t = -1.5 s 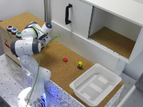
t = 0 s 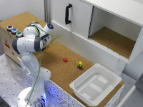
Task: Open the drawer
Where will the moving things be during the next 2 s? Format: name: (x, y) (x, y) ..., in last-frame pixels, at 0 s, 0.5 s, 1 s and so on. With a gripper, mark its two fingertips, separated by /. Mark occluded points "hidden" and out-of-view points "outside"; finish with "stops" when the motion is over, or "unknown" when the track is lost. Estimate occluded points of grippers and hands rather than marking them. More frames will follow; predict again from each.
wooden drawer: (31, 43) (31, 44) (32, 44) (34, 46) (35, 47)
gripper: (41, 41)/(40, 40) (42, 41)/(41, 40) (43, 42)/(42, 40) (45, 43)/(44, 41) (47, 45)/(46, 43)

